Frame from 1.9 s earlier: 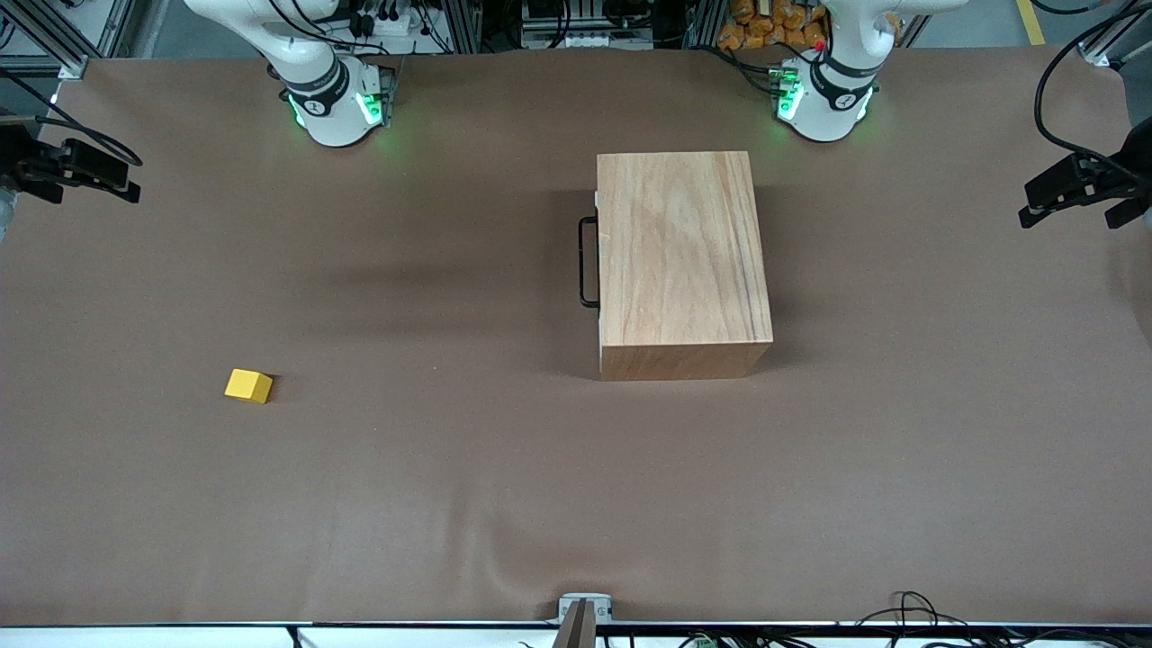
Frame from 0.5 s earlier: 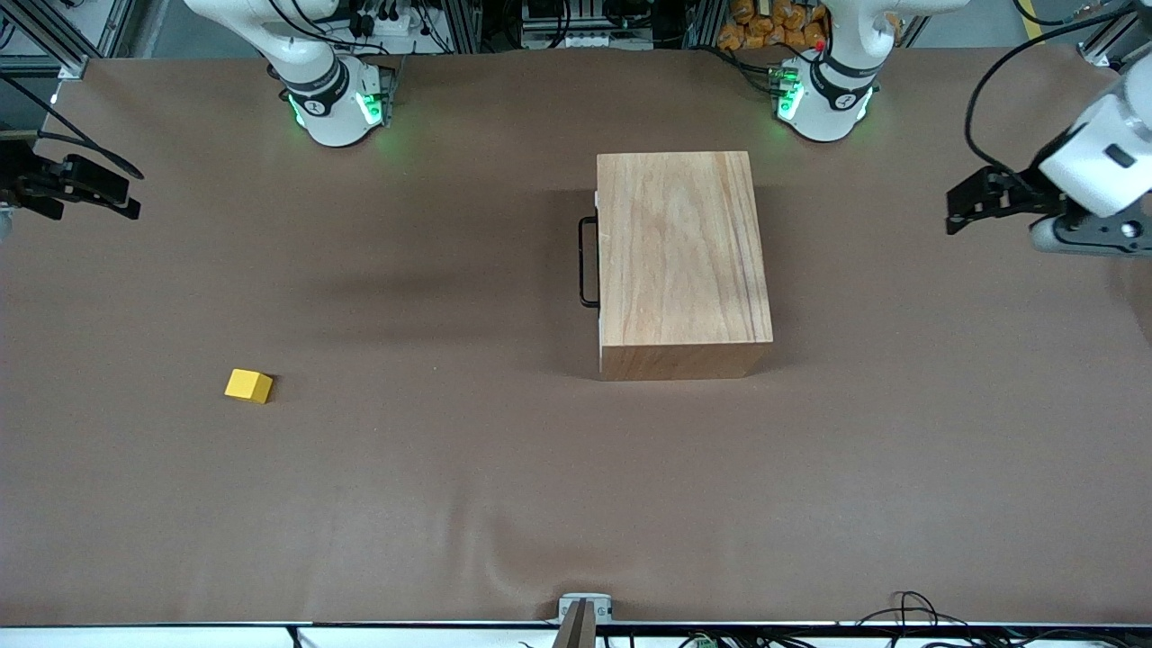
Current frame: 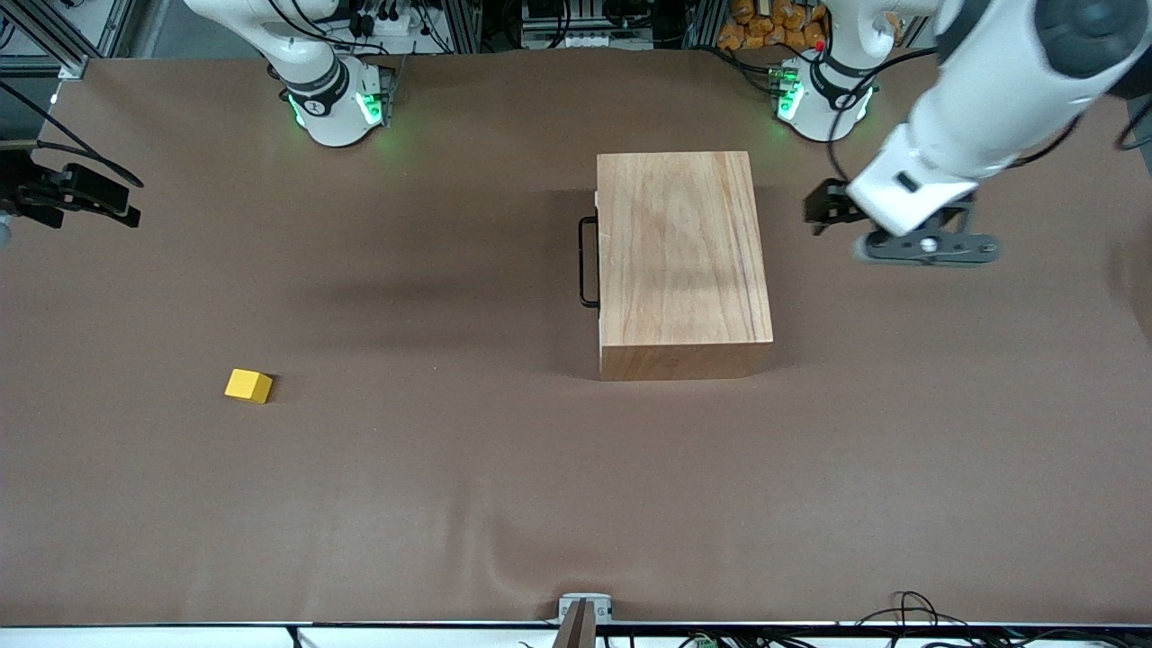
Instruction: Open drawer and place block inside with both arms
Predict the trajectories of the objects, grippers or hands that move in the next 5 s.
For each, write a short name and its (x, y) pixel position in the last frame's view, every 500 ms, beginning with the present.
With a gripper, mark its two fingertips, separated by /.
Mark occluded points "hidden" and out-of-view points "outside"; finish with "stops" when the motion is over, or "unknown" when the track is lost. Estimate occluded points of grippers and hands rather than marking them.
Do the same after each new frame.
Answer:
robot's left gripper: (818, 229)/(890, 231) (682, 252)/(747, 250) (579, 242)/(640, 237) (524, 245)/(579, 236) (520, 254)/(572, 244) (526, 262)/(575, 253) (527, 262)/(577, 256) (531, 264)/(580, 260) stops
robot's right gripper: (65, 221)/(136, 220) (58, 219)/(130, 219) (63, 218)/(134, 218) (58, 221)/(130, 222) (59, 222)/(130, 223) (60, 222)/(130, 223) (59, 222)/(130, 224) (58, 224)/(129, 226) (51, 225)/(122, 227) (38, 235)/(109, 239) (32, 241)/(100, 248)

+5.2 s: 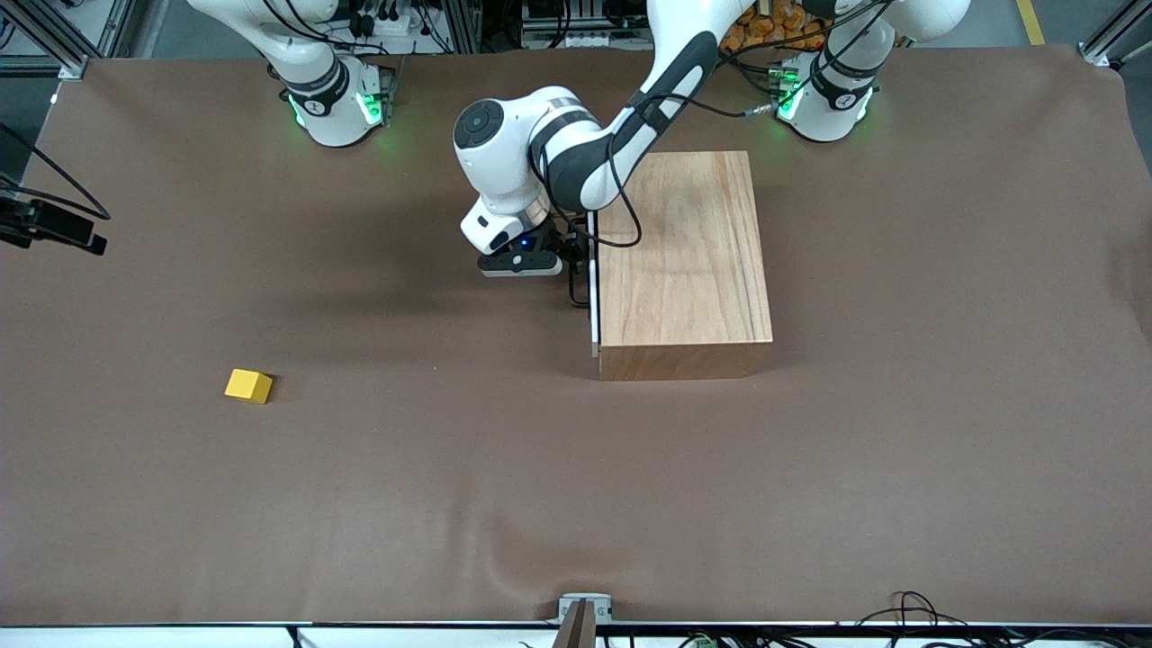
yellow block: (248, 385) (248, 385) (248, 385) (248, 385) (248, 385) (248, 385) (248, 385) (248, 385) (247, 384) (241, 375) (245, 323)
wooden drawer with black handle: (657, 261) (644, 261) (631, 261) (617, 261) (604, 261) (591, 261) (585, 261) stops
robot's left gripper: (526, 269)/(574, 268) (511, 269)/(559, 270) (497, 264)/(545, 267) (481, 263)/(530, 268) (473, 263)/(522, 270) (456, 257)/(504, 267) (447, 251)/(496, 263) (438, 244)/(488, 256) (447, 233)/(504, 242) (498, 258)/(560, 261) (596, 312)/(661, 317)
robot's right gripper: (33, 241)/(101, 248) (33, 241)/(101, 248) (27, 242)/(94, 250) (26, 249)/(91, 258) (68, 272)/(127, 281) (155, 309)/(205, 317) (193, 360)/(241, 365) (200, 375)/(247, 381) (230, 379)/(264, 383) (226, 369)/(253, 372) (202, 309)/(231, 311)

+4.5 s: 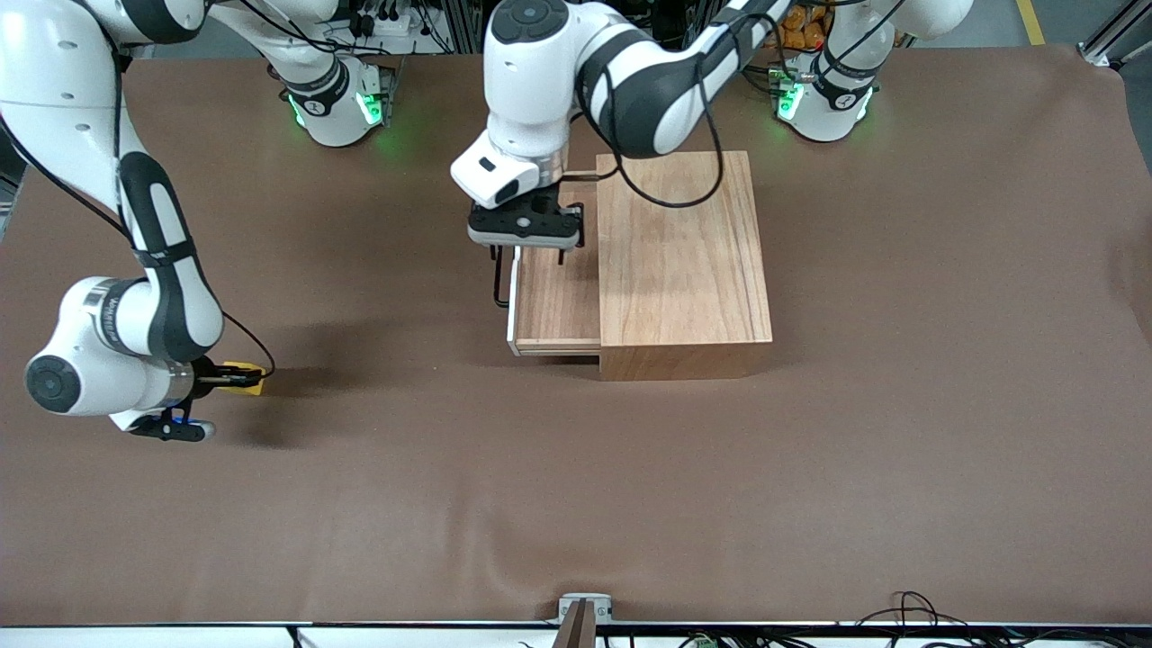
yellow block: (241, 378) (245, 326) (256, 276) (426, 278) (532, 278) (553, 281) stops
robot's left gripper: (495, 256)/(556, 260) (588, 309)/(653, 314) (734, 318)/(804, 329) (906, 305)/(977, 320) (984, 200)/(1061, 206) (1010, 192)/(1088, 194) (1006, 220)/(1085, 221) (1022, 227)/(1103, 228) (1035, 226)/(1117, 227) stops
robot's right gripper: (228, 370)/(254, 373) (204, 313)/(233, 315) (241, 267)/(268, 269) (425, 264)/(458, 263) (524, 267)/(556, 265) (540, 274)/(570, 273) (496, 272)/(551, 272) (309, 278)/(370, 275) (191, 271)/(252, 267) (102, 228)/(167, 226) (50, 215)/(120, 216)

